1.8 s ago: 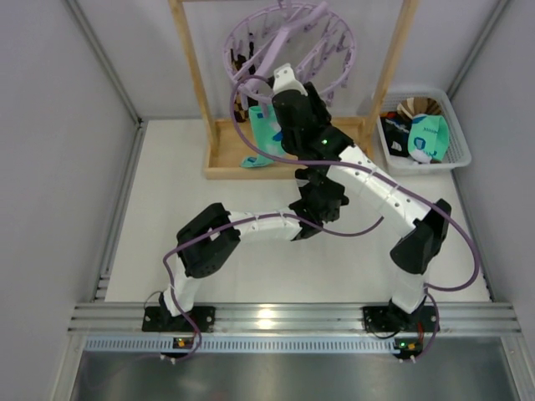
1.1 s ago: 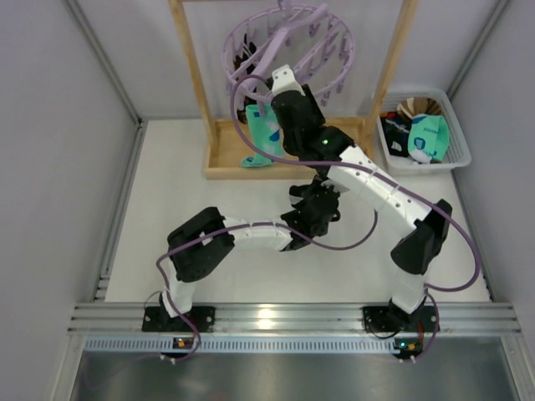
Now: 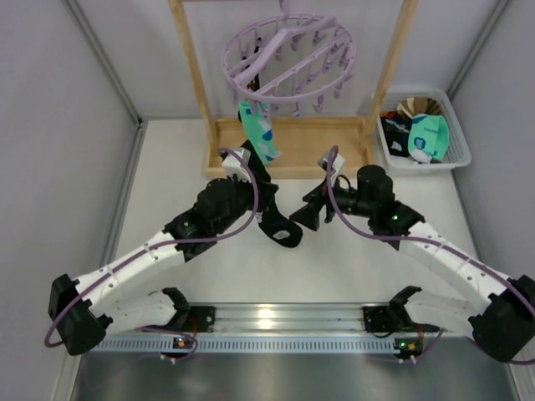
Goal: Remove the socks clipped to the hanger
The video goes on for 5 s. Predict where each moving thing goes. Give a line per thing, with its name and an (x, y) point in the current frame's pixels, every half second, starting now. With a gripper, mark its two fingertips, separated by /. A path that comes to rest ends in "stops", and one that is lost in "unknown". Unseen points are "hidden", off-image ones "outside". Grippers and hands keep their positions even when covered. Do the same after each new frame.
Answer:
black sock with grey patch: (268, 200) (269, 198) (326, 167) (411, 121) (407, 136) (405, 138) (401, 140) (402, 141) (406, 139) (426, 135) (432, 138)
robot's left gripper: (276, 186)/(277, 186) (276, 184)/(277, 184) (250, 174)/(278, 173) (229, 186)/(258, 189) (219, 189)/(249, 194) (223, 192)/(253, 196) (227, 201)/(256, 206) (228, 207)/(256, 212) (229, 210)/(257, 215) (226, 209)/(255, 214) (222, 205)/(251, 207)
robot's right gripper: (290, 215)/(302, 198) (266, 214)/(269, 209) (310, 184)/(311, 183) (422, 119)/(423, 119) (423, 114)/(435, 118) (408, 127)/(425, 134) (389, 133)/(409, 143) (379, 140)/(394, 150) (394, 139)/(394, 139) (432, 108)/(433, 108) (409, 126)/(426, 139)

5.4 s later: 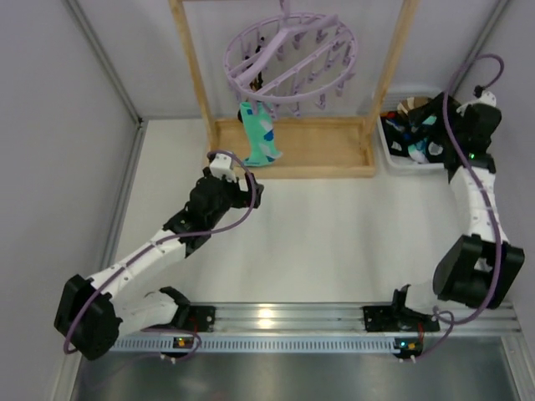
mint green patterned sock: (260, 136) (260, 136) (272, 138) (299, 150) (321, 154) (322, 160) (323, 160) (323, 163) (309, 178) (283, 218) (284, 236)
brown argyle sock: (253, 86) (253, 86) (251, 89) (245, 96) (236, 123) stops
black sock with white stripes: (253, 81) (253, 81) (253, 82) (251, 91) (227, 105) (237, 107) (229, 106) (233, 106) (235, 108) (234, 107) (242, 110)
robot's left gripper: (236, 183)/(263, 187) (235, 147)/(258, 157) (272, 143)/(273, 144) (303, 160)/(303, 160) (328, 165)/(328, 165) (327, 164)/(327, 164) (328, 165)/(328, 165) (330, 166)/(330, 166) (325, 182)/(325, 182) (281, 196)/(281, 196) (287, 219)/(287, 219)
robot's right gripper: (408, 113)/(430, 129) (334, 166)/(342, 160) (330, 179)/(339, 161) (339, 137)/(360, 129) (319, 112)/(349, 107) (301, 116)/(323, 108) (310, 112)/(328, 104) (310, 109)/(317, 106) (289, 116)/(311, 106) (317, 143)/(349, 130) (306, 211)/(322, 183)

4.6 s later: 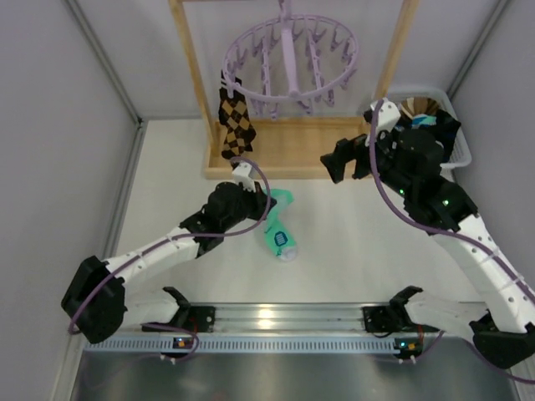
mint green patterned sock: (279, 224) (285, 238) (284, 241) (303, 206) (437, 122) (413, 115) (410, 118) (413, 122) stops
black sock with white stripes: (233, 107) (243, 110) (239, 112) (246, 108) stops
robot's left gripper: (276, 201)/(276, 201) (289, 224)/(289, 224) (289, 225)/(289, 225) (265, 197)/(285, 204) (221, 201)/(248, 203) (212, 209)/(240, 211) (211, 204)/(240, 207) (231, 176)/(260, 182) (221, 136)/(247, 139) (229, 127)/(252, 133) (234, 118)/(253, 124)
robot's right gripper: (322, 156)/(353, 141) (302, 217)/(315, 188) (293, 231)/(293, 229) (318, 196)/(319, 195) (446, 115)/(447, 116) (422, 104)/(422, 105) (402, 117)/(426, 128) (412, 99)/(441, 112) (365, 167)/(384, 170) (350, 178)/(368, 174) (350, 176)/(367, 171)

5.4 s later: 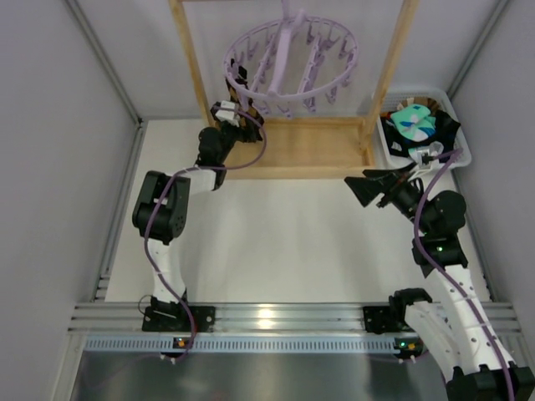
brown argyle sock: (244, 110) (236, 104) (236, 102) (235, 104) (235, 114) (237, 113) (251, 136) (290, 149) (320, 157) (338, 163) (340, 164)
black sock with white stripes: (247, 104) (244, 99) (245, 97) (251, 95) (256, 100) (242, 102) (232, 118) (255, 137) (278, 148) (290, 148) (295, 150)
robot's left gripper: (238, 112)/(260, 119) (247, 119)/(275, 121) (226, 114)/(252, 112) (229, 110)/(235, 110) (231, 122)/(231, 122) (240, 139)/(240, 139) (258, 161)/(258, 161) (299, 178)/(299, 178) (335, 181)/(335, 181) (350, 179)/(350, 179) (352, 180)/(352, 180)
robot's right gripper: (347, 176)/(364, 170) (344, 177)/(360, 170) (342, 178)/(358, 171) (331, 180)/(348, 174) (330, 181)/(347, 174) (334, 181)/(353, 172) (337, 180)/(358, 172) (340, 169)/(362, 162) (340, 138)/(368, 134) (309, 122)/(339, 112) (314, 122)/(336, 110)

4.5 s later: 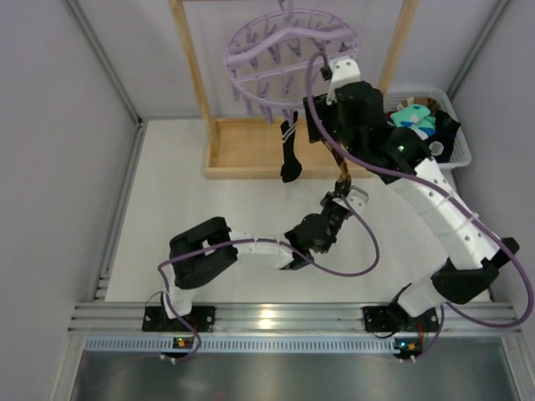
brown argyle sock: (338, 163) (340, 164) (340, 165) (340, 165) (331, 201) (318, 214) (307, 230) (302, 238) (322, 215) (379, 163) (417, 117)
robot's left gripper: (350, 180)/(350, 180) (352, 180)/(352, 180) (353, 181)/(353, 181) (354, 181)/(354, 181) (349, 192)/(349, 192) (323, 208)/(323, 208) (302, 217)/(302, 217) (298, 235)/(298, 235) (286, 204)/(297, 226) (243, 193)/(268, 202) (234, 198)/(260, 207)
robot's right gripper: (311, 121)/(342, 111) (314, 123)/(337, 110) (318, 111)/(333, 103) (318, 115)/(328, 110) (311, 117)/(328, 108) (310, 146)/(342, 132) (311, 227)/(327, 200) (299, 243)/(302, 226) (311, 214)/(312, 213) (412, 142)/(413, 143) (423, 104)/(424, 104)

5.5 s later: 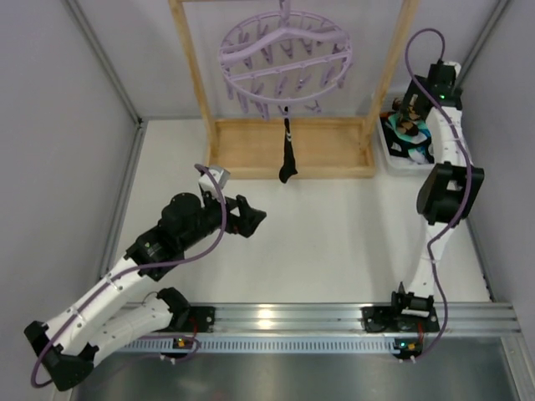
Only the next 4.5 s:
black sock with white stripes: (288, 148) (290, 147) (289, 147) (290, 148) (288, 148) (286, 149) (285, 151) (285, 152) (293, 160) (316, 176)
robot's left gripper: (240, 202)/(265, 213) (255, 184)/(282, 191) (263, 171)/(292, 178) (226, 166)/(258, 164) (256, 124)/(289, 122) (277, 119)/(310, 119) (276, 118)/(307, 120) (279, 108)/(298, 110) (287, 108)/(294, 109) (279, 116)/(297, 118)
robot's right gripper: (410, 107)/(438, 116) (402, 124)/(429, 136) (315, 166)/(339, 160) (278, 174)/(301, 165) (287, 158)/(288, 158) (285, 158)/(286, 158) (283, 163)/(284, 162) (280, 165)/(280, 164) (289, 174)/(289, 174) (308, 172)/(309, 172)

